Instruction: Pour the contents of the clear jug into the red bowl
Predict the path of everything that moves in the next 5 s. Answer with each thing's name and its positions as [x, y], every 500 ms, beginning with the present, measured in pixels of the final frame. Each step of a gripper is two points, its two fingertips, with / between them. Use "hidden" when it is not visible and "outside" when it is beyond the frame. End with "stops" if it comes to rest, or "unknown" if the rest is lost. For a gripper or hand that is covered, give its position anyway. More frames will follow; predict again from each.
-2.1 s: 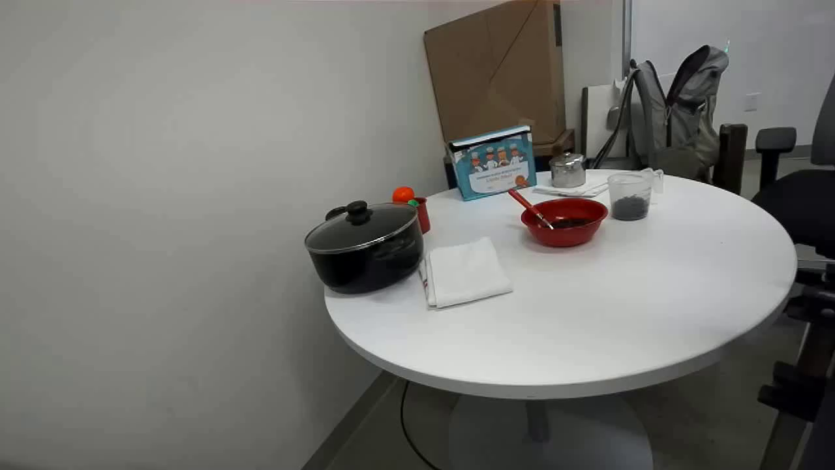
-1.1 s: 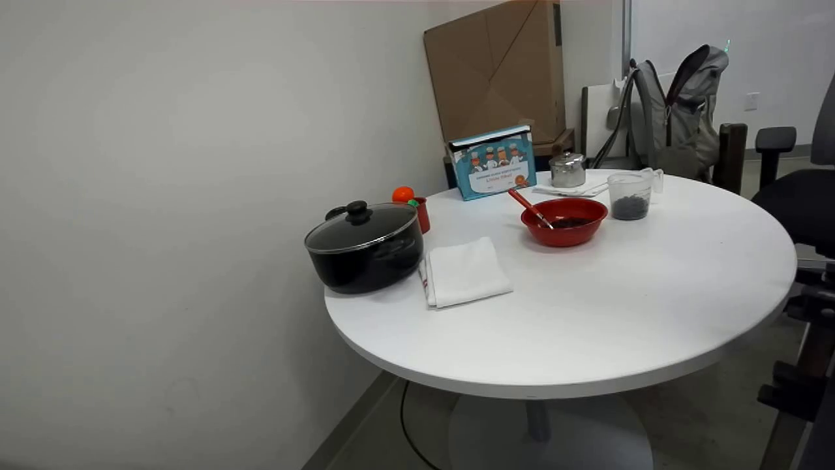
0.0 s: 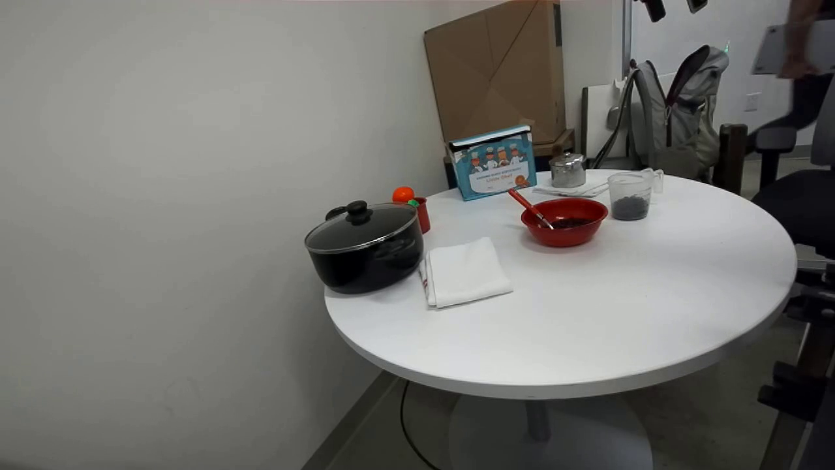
clear plastic measuring jug: [633, 195] [633, 195] [633, 195] [633, 195] [633, 195] [633, 195] [631, 190] [624, 175] [619, 158] [626, 129] [639, 128]
dark beans: [630, 208] [630, 208] [630, 208] [630, 208] [630, 208] [630, 208] [628, 204] [622, 189] [617, 173] [628, 145] [646, 145]
gripper: [660, 19]/[698, 10] [671, 46]/[706, 41] [664, 96]/[699, 93] [642, 134]/[675, 134] [639, 158]/[673, 160] [650, 172]/[679, 174] [660, 188]/[670, 189] [655, 186]/[664, 187] [652, 147]/[661, 147] [662, 100]/[673, 98] [669, 92]/[680, 92]

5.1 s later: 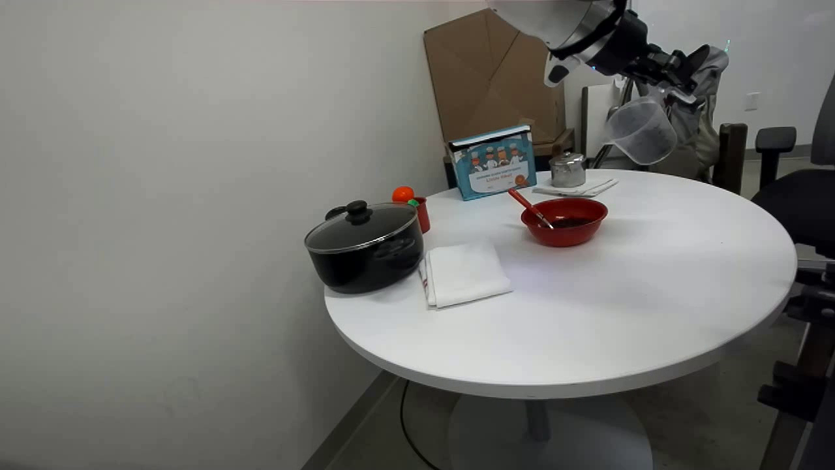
clear plastic measuring jug: [643, 129] [660, 148] [617, 154] [595, 151] [574, 148] hidden hidden hidden hidden hidden hidden
dark beans: [651, 146] [669, 164] [625, 170] [600, 164] [576, 159] [567, 175] [569, 206] [570, 222] [570, 222] [570, 222] hidden
gripper: [680, 92]/[691, 93] [700, 111]/[710, 112] [649, 120]/[656, 121] [636, 117]/[644, 118] [597, 111]/[606, 112] [564, 103]/[574, 103] [560, 94]/[571, 93] [563, 85]/[575, 83] [567, 75]/[581, 72] [568, 62]/[582, 58] [566, 52]/[580, 48]

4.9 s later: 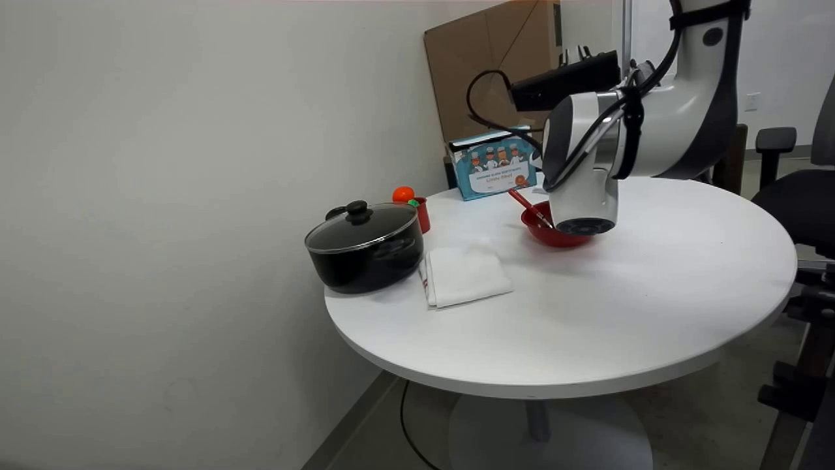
clear plastic measuring jug: hidden hidden hidden hidden hidden [668, 99] [701, 85] [737, 70] [747, 44] [729, 47] [683, 71]
gripper: [566, 53]/[580, 49] [555, 44]/[569, 39] [548, 31]/[563, 27] [583, 36]/[598, 32] [625, 44]/[640, 40] [657, 44]/[672, 38] [697, 45]/[711, 35] [728, 37]/[742, 25] [758, 9]/outside [770, 22]/[786, 9] [717, 52]/[729, 46]

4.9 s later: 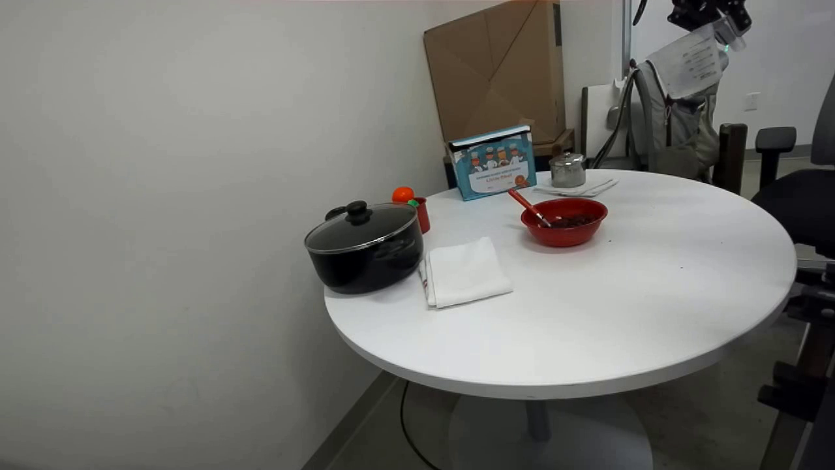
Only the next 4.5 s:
clear plastic measuring jug: [689, 61] [669, 99] [648, 137] [670, 162] [667, 184] [669, 187] stops
gripper: [733, 42]/[746, 34] [695, 82]/[703, 82] [693, 133]/[695, 138] [717, 162]/[714, 169] [714, 184]/[708, 189] [715, 191]/[709, 195] [720, 190]/[705, 201] [705, 132]/[698, 139] [671, 45]/[686, 40] [611, 14]/outside

